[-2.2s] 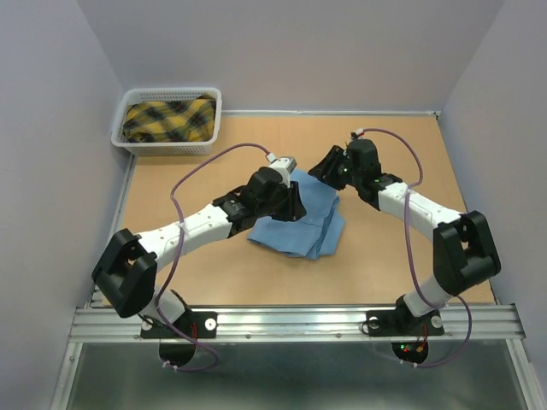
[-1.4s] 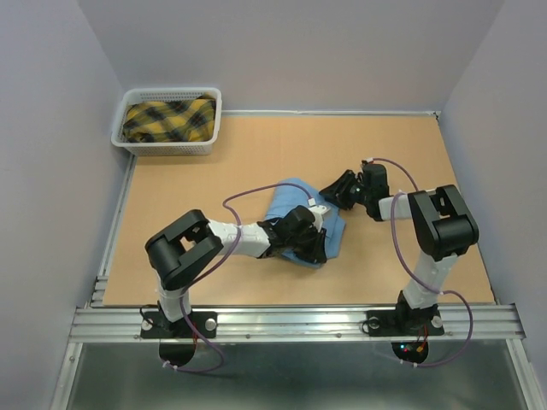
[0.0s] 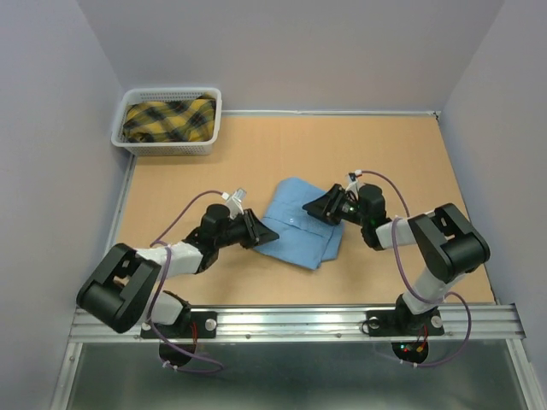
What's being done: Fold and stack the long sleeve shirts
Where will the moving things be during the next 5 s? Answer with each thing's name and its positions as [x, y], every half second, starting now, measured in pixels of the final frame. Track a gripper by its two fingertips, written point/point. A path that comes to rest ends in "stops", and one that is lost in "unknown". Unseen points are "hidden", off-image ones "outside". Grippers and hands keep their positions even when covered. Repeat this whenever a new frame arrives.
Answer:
robot's left gripper: [276, 236]/[278, 235] [297, 182]/[300, 180] [292, 197]/[292, 197] [281, 188]/[282, 187] [296, 178]/[297, 177] [288, 183]/[289, 182] [278, 197]/[280, 197] [267, 241]/[268, 240] [262, 247]/[262, 246] [268, 183]/[269, 183] [290, 182]/[292, 181]
robot's right gripper: [302, 206]/[306, 211] [310, 167]/[313, 173] [318, 192]/[320, 198] [323, 188]/[325, 194] [319, 177]/[321, 182] [324, 187]/[326, 193] [310, 195]/[312, 199] [285, 249]/[289, 252] [306, 257]/[308, 261] [305, 197]/[307, 200] [307, 188]/[310, 193]

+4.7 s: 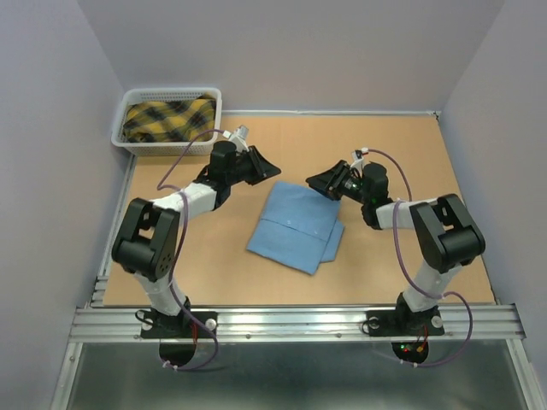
blue collared shirt: [296, 227] [296, 229] [296, 227] [296, 227] [306, 225] [324, 221] [332, 220] [320, 217] [312, 219] stops
robot's left gripper: [278, 171]/[280, 170] [292, 189]/[294, 188] [271, 175]/[286, 174] [281, 224]/[300, 238] [303, 229]/[318, 243] [329, 208]/[349, 214] [298, 175]/[316, 180] [273, 200]/[290, 202] [281, 199]/[304, 208] [327, 240]/[339, 268] [334, 253]/[339, 279]
robot's right gripper: [305, 180]/[308, 184] [315, 192]/[317, 197] [337, 180]/[346, 189] [349, 199]/[365, 208] [348, 213]/[364, 222] [366, 202]/[381, 216] [359, 229]/[368, 238] [352, 215]/[361, 222] [352, 186]/[369, 199] [363, 191]/[382, 208] [364, 193]/[383, 211]

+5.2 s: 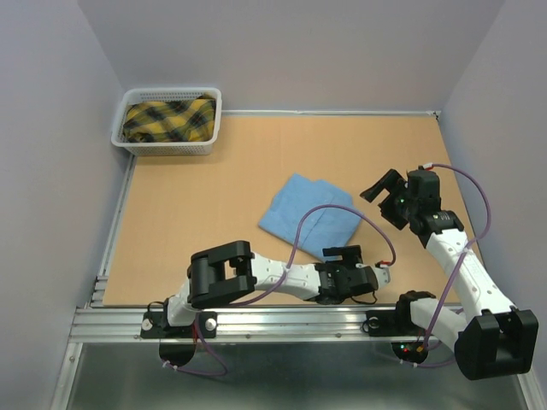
blue collared shirt: [311, 217] [310, 216] [310, 213] [309, 210] [309, 209] [309, 209] [309, 209] [310, 210] [320, 204] [339, 195] [373, 195]
robot's left gripper: [335, 250]/[340, 274] [327, 241]/[332, 263] [322, 251]/[322, 251] [328, 239]/[328, 239] [330, 243]/[330, 243] [331, 244]/[331, 244] [332, 244]/[332, 244] [335, 245]/[335, 245] [334, 241]/[342, 250] [289, 172]/[315, 183] [225, 195]/[249, 195]
robot's right gripper: [364, 194]/[383, 212] [366, 194]/[384, 212] [367, 193]/[385, 212] [353, 221]/[368, 241] [346, 219]/[354, 240] [346, 217]/[352, 238] [338, 218]/[343, 236] [336, 222]/[340, 232] [341, 222]/[341, 222] [354, 178]/[354, 178] [395, 140]/[395, 140]

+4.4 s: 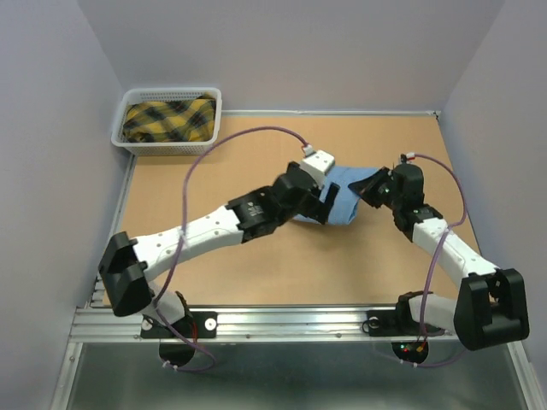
blue collared shirt: [332, 195] [366, 195] [400, 195] [394, 199] [361, 205] [357, 208] [356, 208] [351, 210] [339, 214] [321, 216] [308, 217]
robot's left gripper: [308, 190]/[332, 204] [229, 191]/[253, 192] [226, 194]/[250, 195] [225, 201]/[248, 201] [222, 203]/[245, 203] [222, 204]/[245, 203] [239, 204]/[256, 202] [314, 196]/[331, 195] [312, 220]/[329, 220] [266, 213]/[284, 212] [268, 186]/[282, 187]
robot's right gripper: [350, 186]/[350, 186] [387, 139]/[387, 139] [419, 157]/[419, 157] [381, 166]/[381, 166] [335, 199]/[335, 199] [309, 213]/[328, 202] [313, 174]/[340, 173] [396, 187]/[416, 201] [375, 217]/[391, 229] [343, 217]/[361, 227] [341, 200]/[359, 207]

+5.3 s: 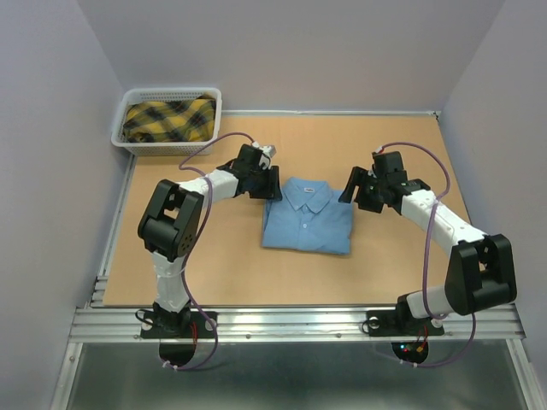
robot's left gripper: [271, 197]/[282, 198] [280, 198]/[282, 198] [281, 191]/[281, 191] [280, 193]/[280, 193] [276, 198]/[276, 198] [272, 200]/[272, 200] [265, 201]/[268, 200] [268, 177]/[282, 174] [280, 203]/[288, 201] [261, 207]/[272, 202] [230, 191]/[253, 186]
robot's right gripper: [339, 200]/[357, 206] [338, 198]/[356, 204] [341, 198]/[355, 204] [335, 186]/[341, 188] [334, 192]/[337, 194] [334, 192]/[338, 194] [333, 191]/[338, 194] [337, 167]/[347, 173] [327, 196]/[333, 204] [336, 198]/[343, 206] [343, 205]/[357, 220]

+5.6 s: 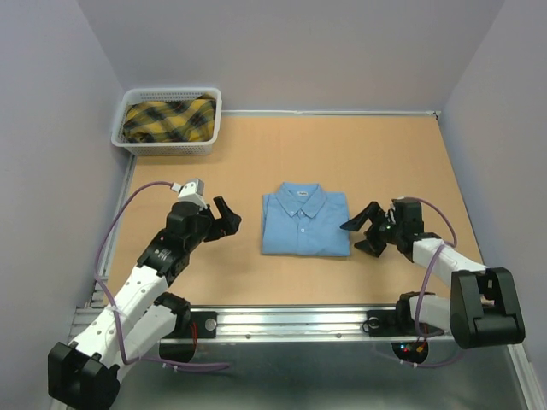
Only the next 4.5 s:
blue collared shirt: [305, 220] [303, 217] [301, 214] [341, 183] [376, 156] [390, 143] stops
robot's left gripper: [215, 222]/[239, 217] [214, 219]/[238, 215] [210, 215]/[235, 212] stops
robot's right gripper: [341, 226]/[354, 244] [337, 228]/[343, 237] [342, 222]/[342, 222] [379, 191]/[379, 191] [414, 163]/[414, 163] [424, 149]/[425, 151] [429, 126]/[442, 137] [361, 137]/[376, 139] [357, 141]/[368, 140] [355, 137]/[362, 137]

